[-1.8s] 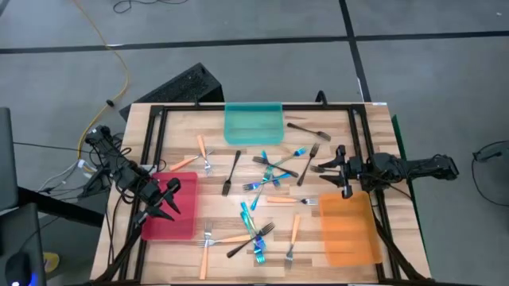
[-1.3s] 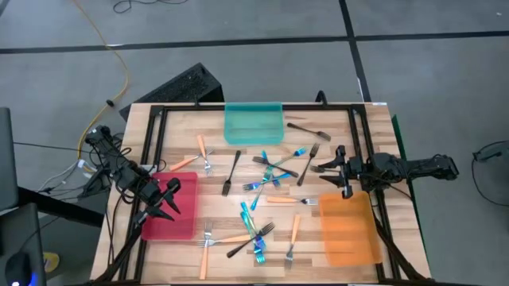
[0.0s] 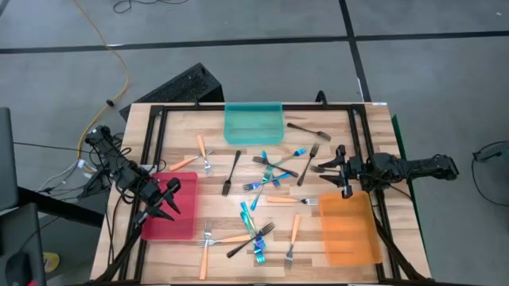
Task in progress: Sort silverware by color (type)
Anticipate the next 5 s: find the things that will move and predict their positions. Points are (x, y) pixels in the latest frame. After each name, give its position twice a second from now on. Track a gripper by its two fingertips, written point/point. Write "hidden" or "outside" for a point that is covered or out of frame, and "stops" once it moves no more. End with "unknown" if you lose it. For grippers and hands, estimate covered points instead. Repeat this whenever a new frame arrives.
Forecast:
robot's left gripper: (180, 214)/(175, 219) (181, 212)/(176, 218) (187, 197)/(185, 204) (185, 179)/(183, 186) (175, 151)/(175, 157) (171, 144)/(171, 150) (164, 130)/(167, 134) (160, 125)/(163, 129) (161, 126)/(163, 130) (163, 131)/(166, 136) (166, 135)/(168, 140)
robot's right gripper: (318, 176)/(317, 166) (318, 176)/(317, 166) (318, 176)/(317, 167) (320, 174)/(319, 164) (326, 163)/(324, 154) (332, 149)/(331, 142) (329, 144)/(330, 138) (323, 105)/(331, 98) (306, 96)/(312, 88) (336, 118)/(342, 110) (339, 135)/(345, 128)

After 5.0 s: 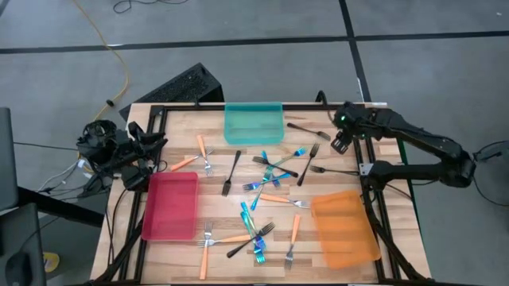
black metal fork: (332, 171) (332, 171) (332, 171) (332, 171) (332, 171) (332, 171) (332, 171) (333, 171) (334, 175) (329, 162) (316, 150)
robot's right gripper: (339, 135)/(345, 128) (336, 150)/(339, 143) (327, 160)/(330, 152) (328, 163)/(330, 155) (326, 161)/(332, 155) (330, 171)/(334, 164) (329, 171)/(334, 163) (329, 172)/(332, 167) (330, 169)/(330, 169) (325, 159)/(325, 159) (313, 147)/(314, 146)

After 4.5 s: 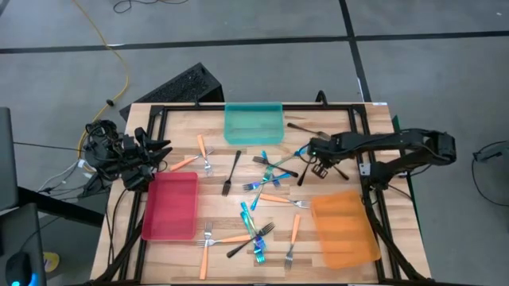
black metal fork: (329, 162) (316, 150) (312, 156) (324, 191) (335, 209) (341, 217) (348, 225) stops
robot's right gripper: (325, 159)/(325, 159) (313, 147)/(314, 146) (309, 152)/(310, 152) (320, 188)/(320, 188) (332, 206)/(332, 206) (340, 222)/(341, 222) (347, 221)/(348, 221) (349, 221)/(350, 220) stops

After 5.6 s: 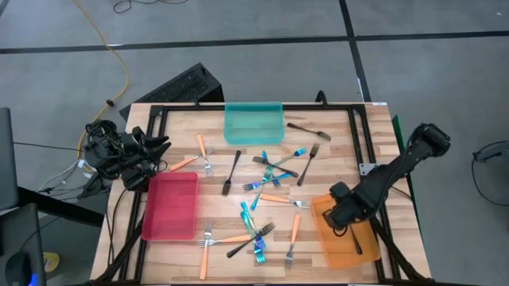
wooden-handled fork: (285, 200) (285, 200) (285, 200) (285, 200) (285, 200) (285, 200) (285, 200) (285, 200) (285, 200) (269, 190) (249, 177)
robot's right gripper: (341, 212)/(346, 209) (303, 189)/(306, 184) (285, 182)/(288, 172) (283, 194)/(284, 184) (285, 201)/(286, 192) (282, 202)/(282, 192) (281, 203)/(281, 193) (283, 203)/(284, 194) (285, 201)/(285, 194) (284, 197)/(284, 194) (264, 174)/(264, 171)

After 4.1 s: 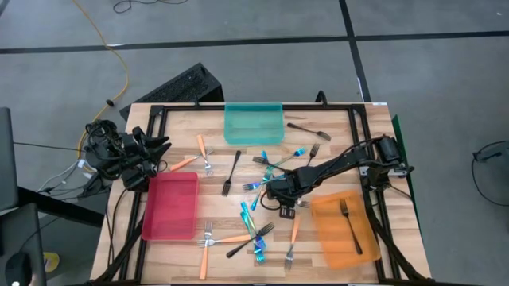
wooden-handled fork: (285, 200) (265, 187) (246, 174) (225, 167) (204, 168) (187, 170) (186, 173) (186, 176) (184, 185) (184, 195) (185, 203)
robot's right gripper: (285, 199)/(285, 195) (282, 194)/(282, 192) (254, 171)/(254, 168) (217, 170)/(216, 168) (191, 179)/(190, 176) (181, 178)/(179, 176) (181, 180)/(179, 178) (180, 182)/(179, 179) (179, 186)/(177, 184) (180, 194)/(179, 192) (183, 204)/(181, 202)

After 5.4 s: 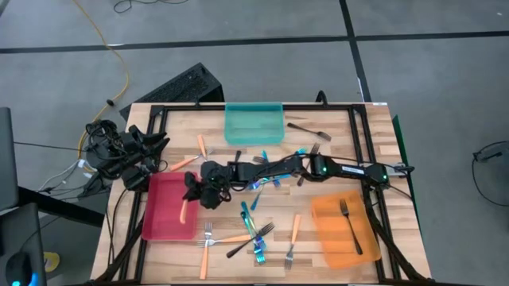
robot's right gripper: (185, 201)/(183, 200) (186, 203)/(184, 202) (187, 203)/(185, 202) (187, 203)/(185, 202) (187, 203)/(184, 201) (188, 202)/(184, 199) (178, 194)/(173, 188) (199, 168)/(194, 161) (231, 173)/(225, 168) (230, 181)/(224, 178) (231, 187)/(225, 184)

